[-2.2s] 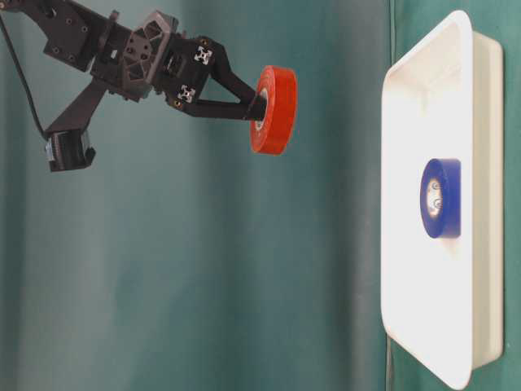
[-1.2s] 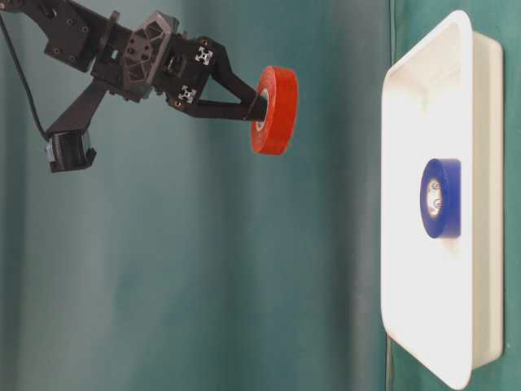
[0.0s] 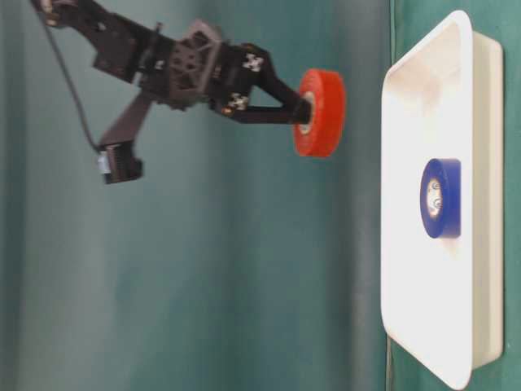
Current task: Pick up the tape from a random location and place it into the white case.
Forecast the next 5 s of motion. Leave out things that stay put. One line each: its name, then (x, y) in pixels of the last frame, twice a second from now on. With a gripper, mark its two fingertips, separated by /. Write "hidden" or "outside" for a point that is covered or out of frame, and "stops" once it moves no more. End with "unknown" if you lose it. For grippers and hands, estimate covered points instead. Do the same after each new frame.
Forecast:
red tape roll: (319, 112) (398, 112) (418, 110) (432, 110) (448, 110) stops
right gripper: (322, 115)/(319, 113) (404, 115)/(400, 113) (423, 113)/(420, 111) (427, 113)/(423, 113) (421, 114)/(418, 116) (405, 115)/(401, 116) (362, 122)/(359, 124) (377, 142)/(372, 145) outside outside outside

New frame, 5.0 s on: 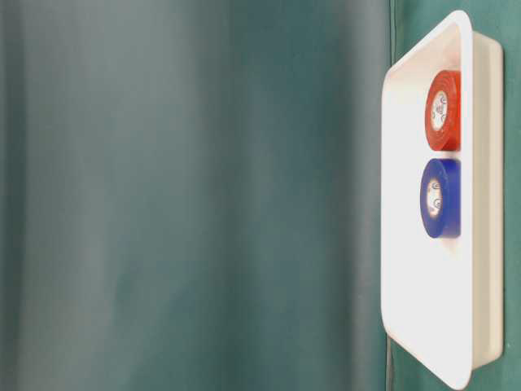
left gripper: outside outside outside outside outside outside outside (163, 285)/(180, 244) (172, 248)/(187, 214) (252, 236)/(247, 201) (314, 254)/(292, 215)

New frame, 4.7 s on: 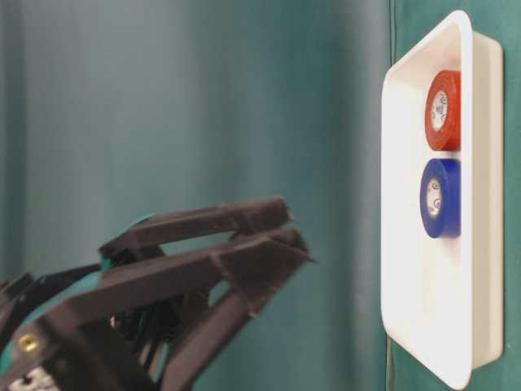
left gripper: (306, 247)/(287, 209) (320, 259)/(296, 220) (321, 259)/(297, 220) (321, 256)/(297, 218) outside outside outside outside outside outside (457, 288)/(444, 277)

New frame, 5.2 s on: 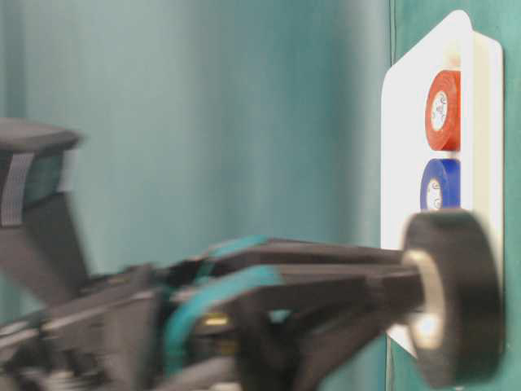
black tape roll: (453, 297) (269, 323) (192, 335) (191, 336) (191, 336) (195, 319) (216, 295) (236, 271) (242, 278) stops
left gripper: (457, 288)/(444, 277) (274, 316)/(264, 298) (197, 329)/(188, 308) (196, 330)/(187, 309) (196, 330)/(187, 309) (199, 313)/(191, 298) (220, 294)/(214, 285) (240, 275)/(236, 272) (247, 282)/(243, 279) stops

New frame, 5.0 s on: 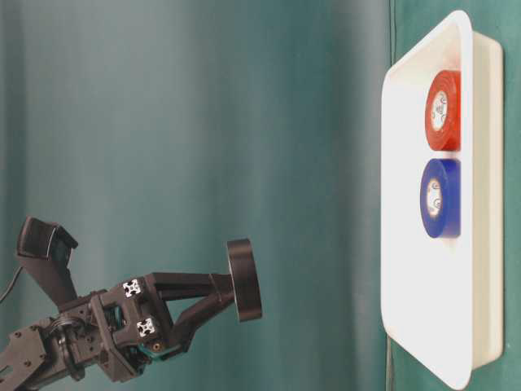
black tape roll: (244, 280) (254, 285) (293, 292) (386, 289) (426, 288) (430, 287) (447, 288) stops
left gripper: (249, 284)/(245, 281) (258, 289)/(254, 286) (298, 296)/(294, 293) (393, 293)/(389, 291) (434, 290)/(430, 288) (437, 289)/(433, 287) (435, 280)/(431, 279) (388, 283)/(384, 282) (350, 287)/(344, 285) (348, 295)/(329, 287) (283, 334)/(269, 321)

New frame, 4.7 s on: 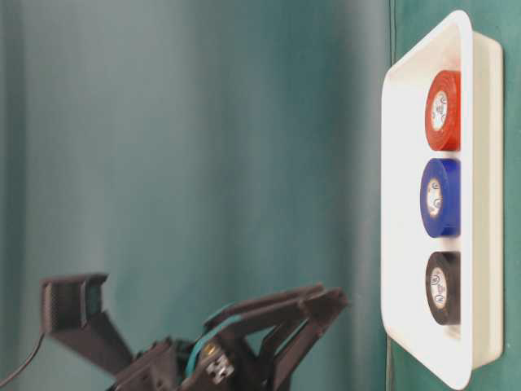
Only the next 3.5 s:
left gripper: (347, 297)/(323, 288) (244, 357)/(236, 340) outside outside outside outside outside outside

